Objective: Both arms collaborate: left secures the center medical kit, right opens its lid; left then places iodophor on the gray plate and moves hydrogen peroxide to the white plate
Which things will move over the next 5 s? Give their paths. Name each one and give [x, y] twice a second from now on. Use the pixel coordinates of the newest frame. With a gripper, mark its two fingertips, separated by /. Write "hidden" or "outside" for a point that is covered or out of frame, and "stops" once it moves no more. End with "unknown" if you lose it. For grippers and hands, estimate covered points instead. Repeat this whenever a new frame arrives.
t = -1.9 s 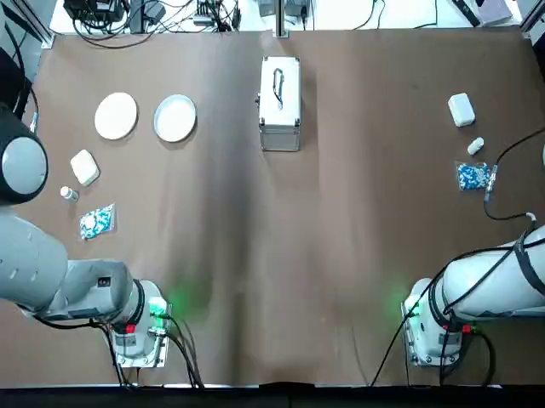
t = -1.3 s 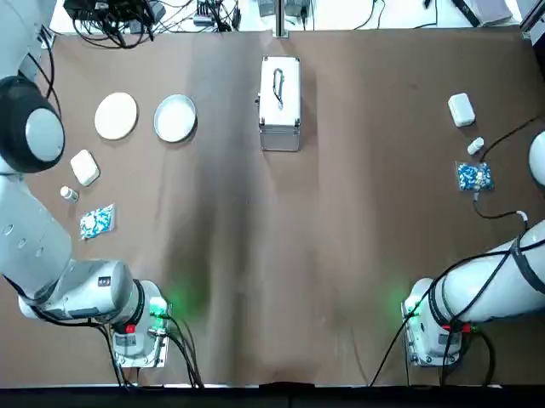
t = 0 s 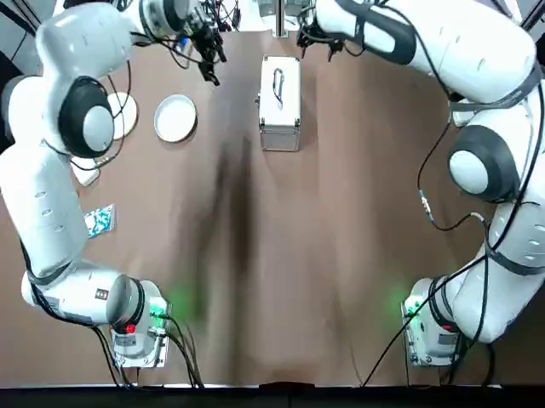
left gripper: [218, 85]/[225, 61] [238, 98]/[240, 76] [250, 108]/[251, 87] [256, 111]/[257, 92] [258, 111]/[259, 99] stops
right gripper: [302, 59]/[329, 61] [276, 60]/[302, 66] [272, 60]/[299, 67] [273, 61]/[297, 67] [273, 63]/[296, 69] [273, 72]/[295, 76] [271, 79]/[293, 82] [270, 86]/[291, 89] [274, 88]/[288, 90] [278, 88]/[284, 89] [279, 88]/[284, 89]

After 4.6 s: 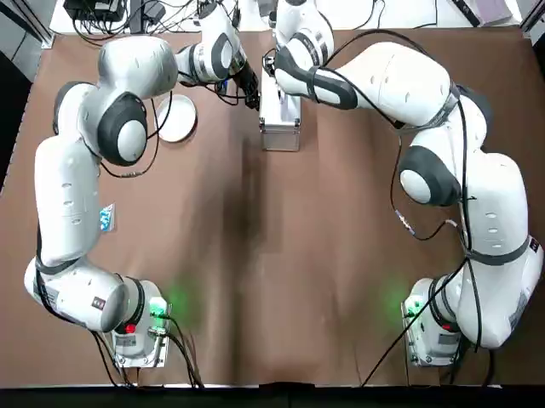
silver medical kit lid: [280, 93] [280, 93] [280, 93] [281, 91] [283, 88] [287, 84] [293, 80] [301, 78] [309, 78] stops
left gripper: [258, 110]/[259, 101] [258, 110]/[259, 101] [258, 110]/[259, 101] [259, 110]/[259, 101] [259, 110]/[260, 101] [259, 110]/[260, 101] [259, 110]/[260, 101] [259, 110]/[260, 101] [259, 110]/[260, 101] [258, 109]/[259, 99] [253, 104]/[254, 87]
right gripper: [278, 88]/[284, 89] [279, 88]/[284, 89] [279, 88]/[284, 89] [281, 84]/[286, 85] [285, 80]/[290, 81] [292, 76]/[296, 76] [302, 72]/[306, 72] [311, 72]/[315, 73] [318, 75]/[324, 77] [320, 75]/[331, 80] [326, 73]/[340, 83]

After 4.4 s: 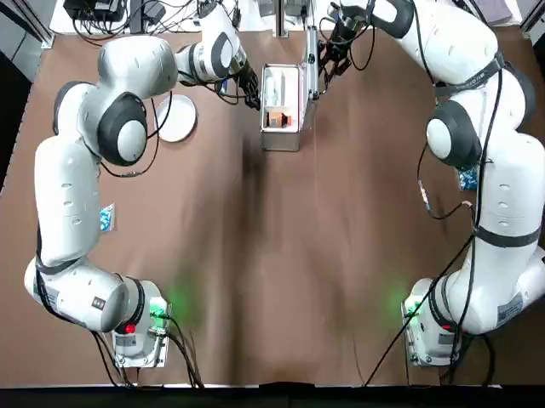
left gripper: [259, 110]/[260, 101] [254, 105]/[255, 89] [249, 100]/[251, 78] [250, 95]/[251, 72] [266, 110]/[267, 86] [279, 125]/[279, 101] [284, 126]/[283, 102] [285, 126]/[285, 105] [285, 127]/[285, 107] stops
right gripper: [319, 76]/[329, 80] [325, 73]/[338, 83] [334, 66]/[350, 80] [369, 30]/[386, 47] [406, 14]/[427, 23] outside outside outside outside outside outside

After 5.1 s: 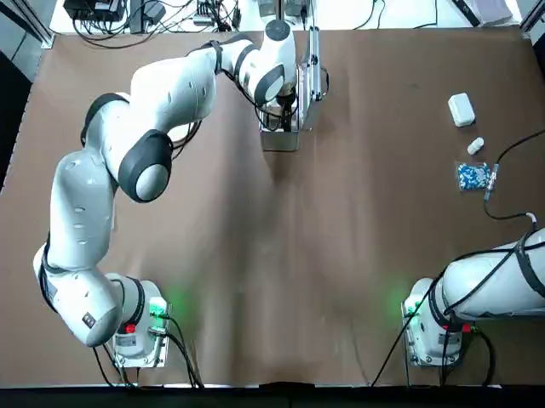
brown iodophor bottle with orange cap: [278, 120] [278, 120] [278, 120] [278, 115] [278, 111] [274, 102] [251, 76] [229, 51] [195, 34] [172, 31] [164, 31]
left gripper: [286, 130]/[286, 112] [286, 129]/[286, 114] [285, 128]/[285, 116] [285, 123]/[285, 110] [285, 118]/[285, 105] [281, 109]/[281, 96] [258, 82]/[257, 70] [235, 56]/[233, 44] [201, 38]/[198, 27] [176, 36]/[176, 24] [165, 37]/[168, 24]

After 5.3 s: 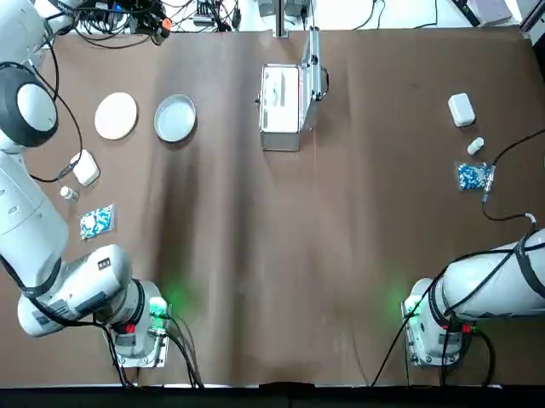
brown iodophor bottle with orange cap: [162, 32] [161, 42] [165, 67] [168, 88] [172, 99] [173, 106] stops
left gripper: [162, 37]/[166, 25] [160, 46]/[165, 35] [163, 70]/[168, 59] [167, 90]/[170, 80] [170, 103]/[174, 92] [172, 108]/[175, 98] [170, 115]/[176, 94] [169, 103]/[178, 78] [169, 86]/[180, 60] [190, 73]/[204, 50] [207, 65]/[224, 43]

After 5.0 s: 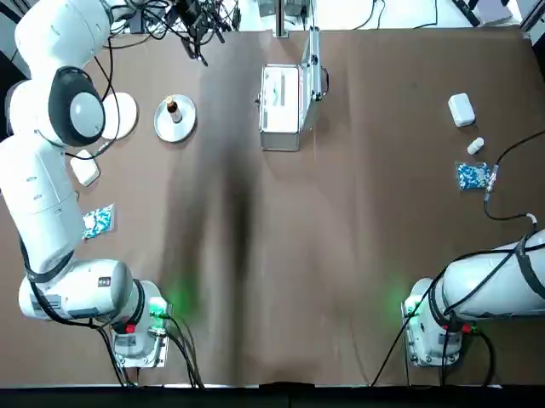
left gripper: [207, 65]/[224, 43] [223, 71]/[243, 51] [237, 80]/[260, 67] [246, 89]/[270, 81] [250, 92]/[273, 86] [254, 95]/[275, 91] [258, 98]/[278, 95] [262, 99]/[280, 97] stops

